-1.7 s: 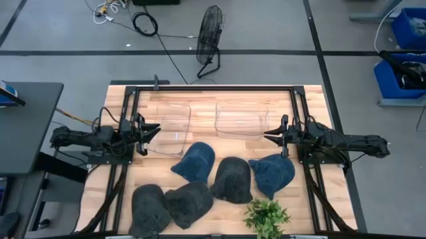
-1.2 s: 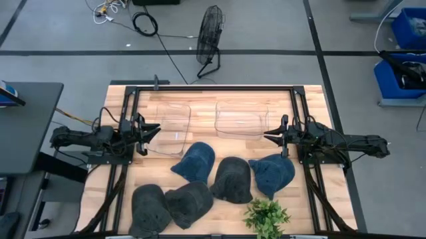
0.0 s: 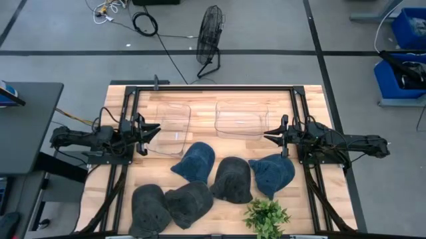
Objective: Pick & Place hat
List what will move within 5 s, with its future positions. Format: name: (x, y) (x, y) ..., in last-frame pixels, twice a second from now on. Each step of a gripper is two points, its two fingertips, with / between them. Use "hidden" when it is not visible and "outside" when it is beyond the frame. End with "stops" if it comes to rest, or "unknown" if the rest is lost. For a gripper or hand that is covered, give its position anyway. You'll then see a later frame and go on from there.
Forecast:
robot's left gripper: (159, 125)/(160, 128) (159, 125)/(160, 128) (159, 125)/(160, 128) (161, 133)/(161, 136) (157, 135)/(155, 142) (174, 135)/(173, 144) (185, 145)/(183, 154) (197, 152)/(195, 161) (197, 150)/(196, 158) (199, 152)/(198, 160) (195, 155)/(193, 162)

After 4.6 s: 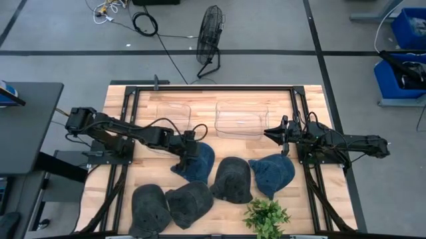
blue cap: (195, 163) (195, 163) (196, 161) (195, 152) (183, 148) (170, 144) stops
robot's left gripper: (198, 153)/(196, 161) (195, 155)/(193, 162) (196, 158)/(196, 158) (186, 131)/(186, 131) (168, 118)/(168, 118) (161, 134)/(161, 134) (163, 132)/(163, 135) (166, 124)/(167, 130) (173, 115)/(175, 120) (173, 114)/(175, 120) (174, 109)/(177, 115)
robot's right gripper: (264, 134)/(264, 131) (264, 134)/(264, 131) (264, 134)/(264, 131) (264, 134)/(264, 131) (264, 134)/(264, 131) (264, 134)/(264, 131) (264, 134)/(264, 131) (268, 129)/(268, 122) (257, 130)/(257, 122) (264, 152)/(270, 148) (267, 167)/(273, 162)

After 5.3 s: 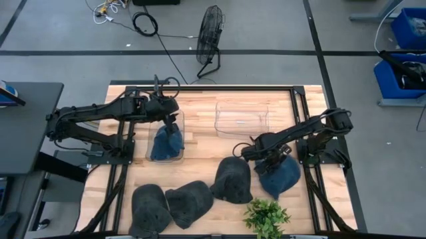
blue cap: (278, 175) (279, 175) (258, 157) (232, 135) (210, 117) (210, 116) (210, 115) (210, 116) (210, 117) (206, 119) (190, 121)
robot's left gripper: (176, 108)/(178, 114) (177, 107)/(180, 113) (178, 107)/(181, 112) (177, 106)/(180, 111) (171, 105)/(171, 106) (195, 103)/(196, 111) (201, 104)/(202, 114) (204, 105)/(205, 115) (206, 106)/(207, 115) (203, 112)/(203, 113) (191, 103)/(191, 104)
robot's right gripper: (274, 170)/(280, 165) (279, 168)/(280, 167) (263, 156)/(263, 156) (225, 112)/(225, 112) (212, 112)/(212, 111) (219, 113)/(219, 113) (211, 109)/(211, 108) (214, 111)/(214, 111) (211, 112)/(211, 112) (211, 112)/(211, 109) (216, 109)/(217, 102)

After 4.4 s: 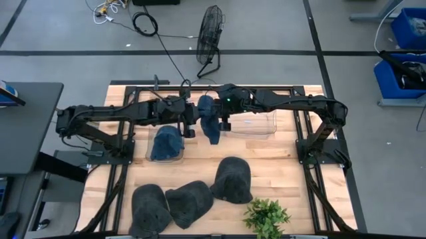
blue cap: (209, 119) (193, 121) (177, 123) (172, 127) (174, 131) (173, 132) stops
robot's left gripper: (204, 110)/(204, 113) (196, 106)/(197, 106) (169, 107)/(169, 107) (164, 117)/(165, 118) (162, 125)/(162, 126) (160, 130)/(165, 134) (165, 130)/(168, 136) (177, 132)/(180, 138) stops
robot's right gripper: (211, 113)/(211, 111) (214, 110)/(215, 102) (218, 111)/(218, 105) (218, 111)/(218, 105) (218, 111)/(218, 105) (218, 111)/(218, 104) (218, 112)/(218, 105) (227, 137)/(226, 130) (229, 169)/(228, 162) (231, 183)/(229, 177) (226, 180)/(224, 171)

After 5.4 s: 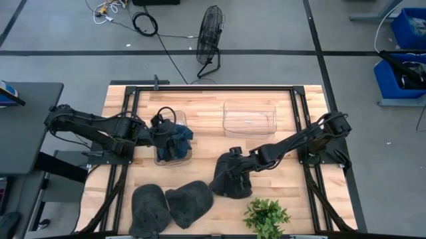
black cap: (231, 177) (232, 176) (227, 159) (230, 145) (234, 130) (236, 119) (236, 122) stops
robot's left gripper: (179, 133)/(181, 140) (179, 133)/(181, 140) (179, 134)/(181, 140) (179, 134)/(181, 140) (179, 134)/(181, 140) (179, 134)/(181, 140) (179, 134)/(181, 140) (179, 137)/(181, 144) (185, 166)/(183, 174) (188, 186)/(184, 193) (187, 193)/(183, 199)
robot's right gripper: (231, 178)/(228, 167) (229, 171)/(229, 169) (228, 151)/(228, 150) (246, 117)/(246, 117) (241, 114)/(241, 114) (243, 118)/(243, 118) (241, 120)/(244, 119) (239, 116)/(243, 111) (232, 127)/(235, 120) (234, 129)/(237, 122) (236, 130)/(239, 123)

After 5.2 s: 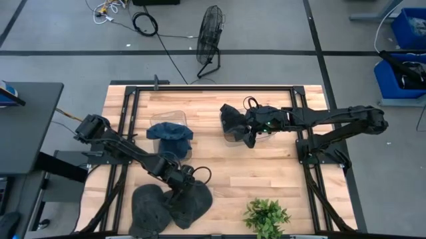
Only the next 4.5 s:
black cap: (188, 203) (189, 202) (207, 182) (215, 146) (216, 123) (216, 118) (216, 120) (216, 121) (215, 123) (225, 122)
robot's left gripper: (188, 191)/(185, 198) (187, 191)/(186, 193) (202, 175)/(202, 175) (204, 133)/(204, 133) (207, 120)/(207, 120) (210, 120)/(210, 120) (211, 123)/(211, 124) (211, 124)/(211, 125) (210, 124)/(210, 126) (208, 119)/(209, 126)
robot's right gripper: (236, 130)/(239, 123) (237, 130)/(239, 124) (237, 130)/(239, 124) (235, 127)/(238, 120) (224, 131)/(225, 123) (221, 121)/(224, 113) (221, 121)/(223, 114) (223, 120)/(224, 117) (223, 121)/(223, 121) (229, 119)/(229, 119)

